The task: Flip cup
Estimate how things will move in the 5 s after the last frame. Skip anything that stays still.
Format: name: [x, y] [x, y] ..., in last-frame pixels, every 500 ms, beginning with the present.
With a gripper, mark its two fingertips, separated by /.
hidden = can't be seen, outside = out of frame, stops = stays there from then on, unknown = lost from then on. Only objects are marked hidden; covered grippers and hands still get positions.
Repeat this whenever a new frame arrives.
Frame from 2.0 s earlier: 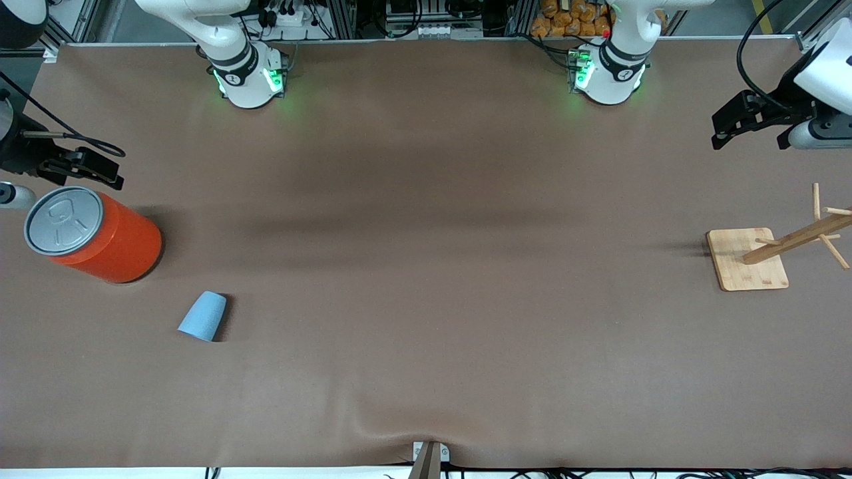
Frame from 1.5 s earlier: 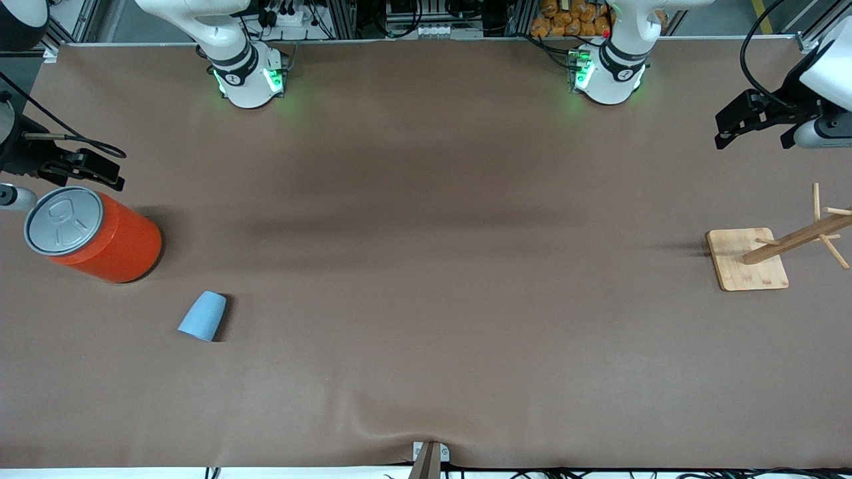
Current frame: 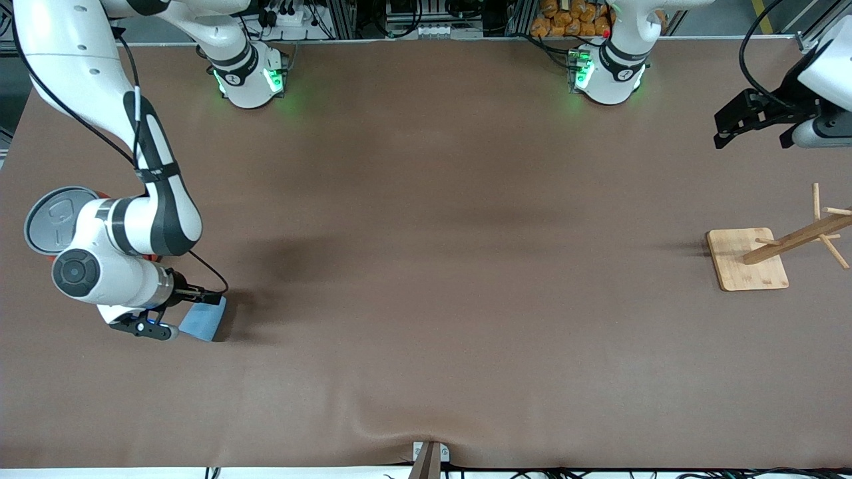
light blue cup: [204, 317] [204, 317] [207, 319] [225, 322] [287, 317] [345, 289] [402, 258] [431, 246] [425, 257] stops
robot's left gripper: [718, 144]/[778, 143] [712, 144]/[771, 143] [707, 143]/[767, 143] [701, 142]/[761, 143] [701, 142]/[761, 143] [701, 142]/[761, 143] [702, 143]/[761, 144] [681, 154]/[738, 156] [620, 180]/[663, 187] [542, 212]/[579, 218] [501, 239]/[532, 240]
robot's right gripper: [180, 290]/[216, 298] [190, 303]/[224, 312] [196, 308]/[229, 316] [215, 312]/[242, 316] [267, 306]/[299, 295] [336, 296]/[356, 272] [415, 264]/[419, 239] [426, 258]/[424, 231] [415, 261]/[421, 229] [312, 286]/[347, 262] [186, 289]/[232, 280]

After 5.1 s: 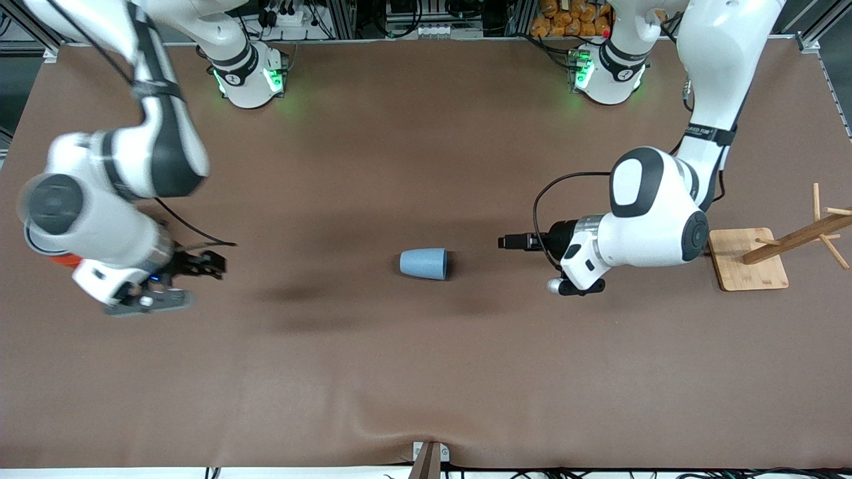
light blue cup: [425, 263] [425, 263] [425, 263] [425, 263] [425, 263] [425, 263] [426, 265] [497, 278] [567, 292] [626, 297] hidden
robot's left gripper: [500, 243]/[530, 243] [484, 248]/[509, 247] [468, 252]/[485, 255] [448, 254]/[461, 258] [437, 260]/[449, 263] [428, 258]/[437, 260] [427, 262]/[428, 262] [448, 279]/[448, 280] [535, 289]/[537, 290] [620, 292]/[622, 292] [618, 293]/[620, 293]
robot's right gripper: [173, 282]/[219, 275] [102, 217]/[147, 218] [81, 181]/[126, 185] [55, 174]/[103, 175] [57, 166]/[111, 165] [56, 167]/[110, 168] [50, 173]/[104, 174] [38, 171]/[90, 175] [41, 169]/[94, 172] stops

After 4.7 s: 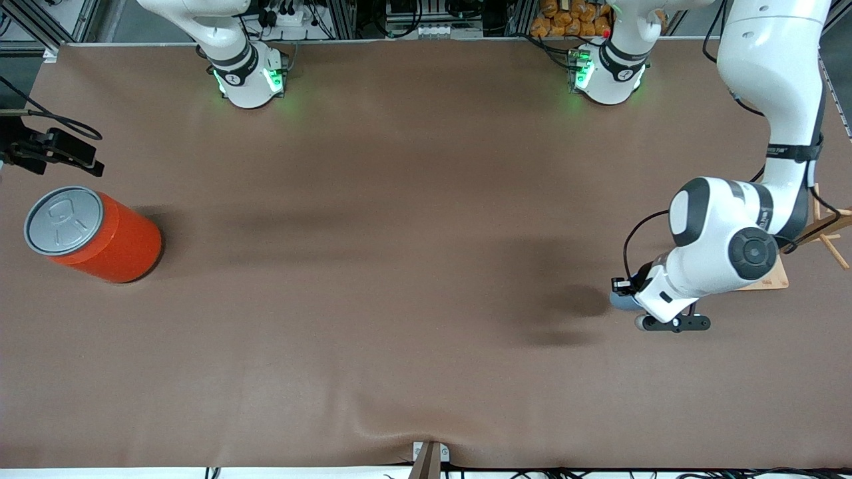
robot's left gripper: [620, 292]/[623, 292] [618, 294]/[622, 293] [618, 300]/[650, 296] [655, 273]/[703, 267] [674, 226]/[726, 218] [671, 199]/[723, 192] [701, 177]/[755, 173] [713, 167]/[766, 164] [714, 158]/[769, 155] [708, 156]/[762, 154] [704, 154]/[759, 153]

